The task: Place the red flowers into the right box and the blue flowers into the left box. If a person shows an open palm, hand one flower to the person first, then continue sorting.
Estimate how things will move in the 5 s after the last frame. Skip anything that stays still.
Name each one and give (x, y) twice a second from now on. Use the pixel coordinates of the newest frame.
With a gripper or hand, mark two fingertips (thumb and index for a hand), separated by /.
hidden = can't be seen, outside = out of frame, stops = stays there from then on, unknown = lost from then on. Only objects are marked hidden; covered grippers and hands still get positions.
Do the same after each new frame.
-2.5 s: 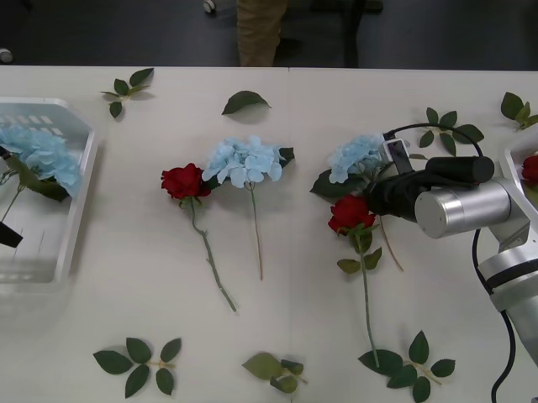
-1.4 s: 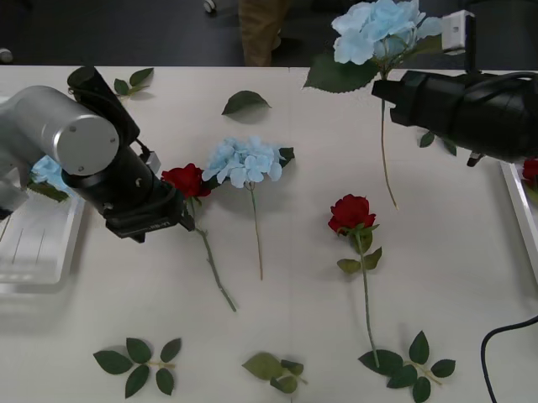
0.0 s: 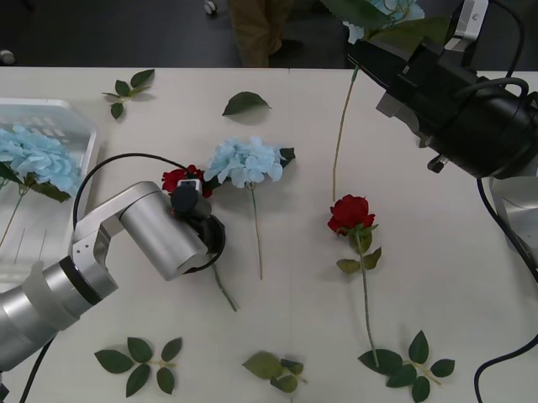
blue hydrangea: (368, 52) (370, 53) (370, 54) (371, 53) (379, 52) (396, 42) (412, 21) (392, 10) (377, 8) (366, 8) hidden
red rose with bare stem: (198, 225) (199, 225) (197, 225) (160, 222) (131, 197) (131, 182) stops
person's left hand: outside outside outside outside (342, 112)/(307, 146) (348, 109)/(317, 143) (356, 101)/(339, 139) (394, 54)/(406, 102) (392, 47)/(396, 90) (379, 54)/(364, 85) outside
robot's left gripper: (222, 238)/(183, 240) (209, 220)/(195, 220) (201, 217)/(200, 217) (136, 229)/(136, 229) (132, 178)/(131, 178) stops
robot's right gripper: (352, 44)/(352, 44) (353, 45)/(353, 46) (353, 45)/(353, 46) (354, 46)/(354, 46) (356, 45)/(355, 45) (404, 22)/(404, 22) outside outside outside outside (400, 26)/(442, 12)

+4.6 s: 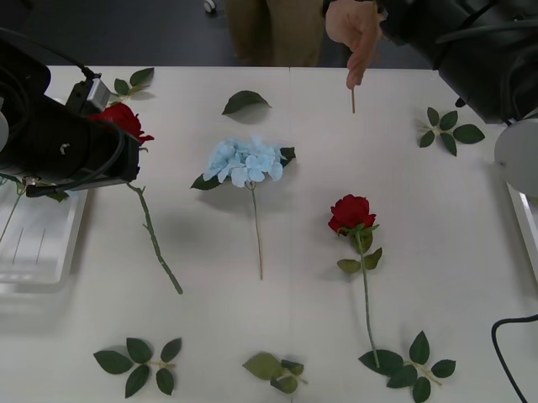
red rose with bare stem: (130, 181) (130, 182) (129, 182) (167, 166) (236, 107) (294, 72) (314, 68) (314, 70) (316, 72) (345, 63) (471, 86)
robot's left gripper: (131, 174)/(130, 174) (131, 175)/(130, 175) (130, 175)/(130, 175) (152, 166)/(152, 166) (241, 91)/(241, 91) (299, 53)/(299, 52) (318, 48)/(317, 47) (318, 46)/(318, 46) (319, 47)/(317, 45) (350, 64)/(299, 36) (354, 66)/(299, 35)
robot's right gripper: outside (401, 37)/(441, 25) (393, 113)/(410, 120) (401, 140)/(412, 146) (398, 153)/(405, 158) (389, 156)/(385, 158) (335, 159)/(336, 159) (307, 108)/(308, 109) (307, 107)/(307, 107) (321, 100)/(321, 100) (477, 116)/(477, 117)

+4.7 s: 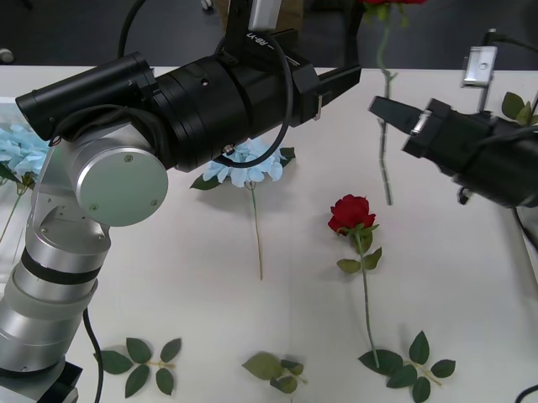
red rose with bare stem: (388, 57) (525, 105) hidden (533, 174) stops
blue hydrangea: (247, 193) (247, 193) (247, 193) (247, 193) (247, 193) (247, 193) (247, 193) (247, 193) (245, 193) (226, 193) (112, 168)
red rose with leafy stem: (357, 265) (357, 265) (357, 265) (357, 265) (357, 265) (357, 265) (357, 265) (357, 265) (357, 265) (357, 265) (371, 251)
robot's left gripper: (353, 66)/(298, 35) (354, 67)/(299, 36) (245, 162)/(210, 145) (163, 219)/(116, 216) (193, 199)/(143, 212) (248, 202)/(202, 212) (268, 220)/(224, 225) (266, 213)/(232, 218) (248, 209)/(248, 210) (237, 211)/(237, 211) (113, 195)/(112, 195)
robot's right gripper: (375, 100)/(376, 100) outside outside outside outside outside (446, 220)/(483, 223) (362, 247)/(404, 248) (336, 241)/(370, 240) (353, 240)/(355, 240) (366, 229)/(367, 229)

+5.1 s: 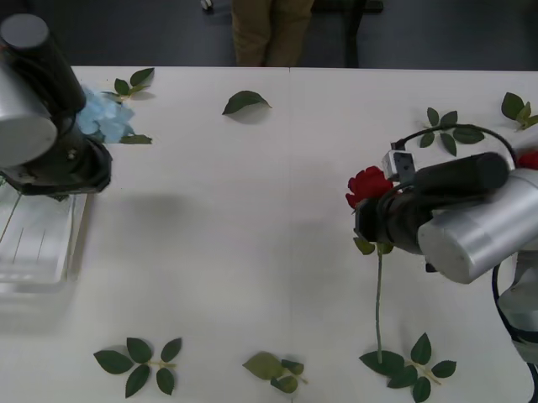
blue hydrangea: (84, 161) (3, 109) hidden (2, 131) (3, 129) (3, 129) (3, 129) (3, 129) (3, 129) (3, 129) hidden
red rose with leafy stem: (374, 248) (436, 156) hidden hidden (515, 83) (427, 44) (380, 21) (382, 18) (353, 16) hidden hidden
person's right hand: outside outside (272, 35)/(304, 65) (259, 125)/(290, 158) (256, 155)/(286, 188) (280, 127)/(301, 161) (377, 44)/(380, 75) (382, 60)/(389, 76) (358, 42)/(363, 59) outside outside
robot's left gripper: (75, 185)/(75, 185) outside outside outside outside outside outside outside outside outside (30, 210)/outside
robot's right gripper: (372, 218)/(372, 218) (426, 132)/(427, 132) outside outside (533, 82)/(534, 82) outside outside outside outside (407, 78)/(452, 53) (379, 127)/(408, 103)

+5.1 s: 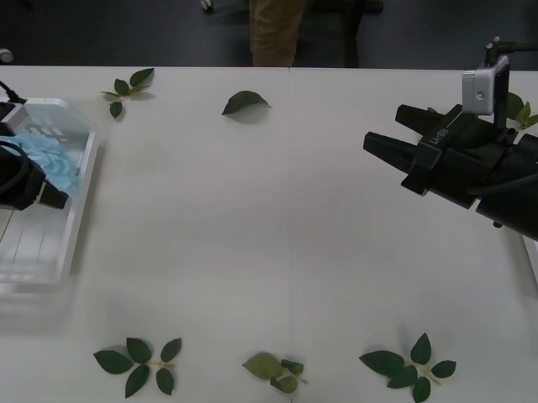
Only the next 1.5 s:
robot's left gripper: (58, 203)/(1, 197) (188, 216)/(173, 165) (229, 268)/(236, 218) (217, 263)/(227, 212)
robot's right gripper: (367, 135)/(395, 112) (336, 168)/(362, 153) (344, 157)/(355, 141) (386, 168)/(385, 141)

